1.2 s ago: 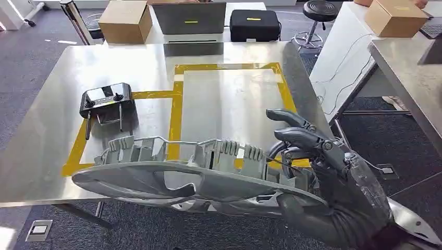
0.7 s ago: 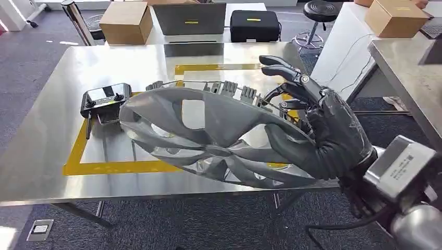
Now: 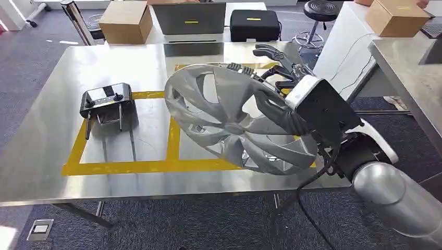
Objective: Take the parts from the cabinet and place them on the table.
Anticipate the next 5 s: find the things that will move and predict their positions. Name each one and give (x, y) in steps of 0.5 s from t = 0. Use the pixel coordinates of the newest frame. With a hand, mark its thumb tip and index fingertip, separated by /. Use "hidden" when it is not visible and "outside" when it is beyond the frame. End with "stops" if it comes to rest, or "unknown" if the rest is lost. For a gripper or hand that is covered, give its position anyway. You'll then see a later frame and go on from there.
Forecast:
silver plastic hubcap: (239, 119) (250, 110) (242, 113) (234, 116) (228, 120) (233, 125) (242, 125) (233, 126) (219, 131) (215, 135) (215, 135)
right robot hand: (257, 93)/(256, 46) (258, 83)/(260, 40) (244, 101)/(234, 67) (230, 118)/(208, 94) (219, 134)/(189, 116) (218, 142)/(188, 127) (223, 144)/(194, 129) (213, 147)/(185, 131) (198, 153)/(172, 135) (209, 140)/(188, 112) (250, 96)/(232, 52)

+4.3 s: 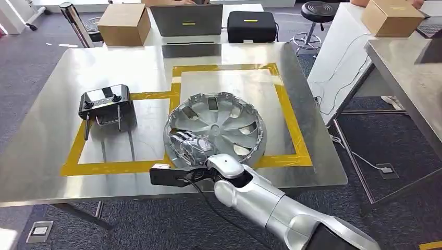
silver plastic hubcap: (215, 135) (215, 135) (215, 135) (215, 135) (201, 129) (202, 115) (204, 100) (204, 88) (210, 76) (216, 64) (220, 53)
right robot hand: (193, 157)/(171, 136) (234, 114)/(214, 76) (274, 70)/(258, 16) (414, 140)/(365, 17) (422, 151)/(368, 29) (427, 154)/(375, 34) (427, 154)/(377, 38) (422, 151)/(371, 40) (424, 150)/(374, 39) (425, 150)/(377, 38) (433, 153)/(389, 40)

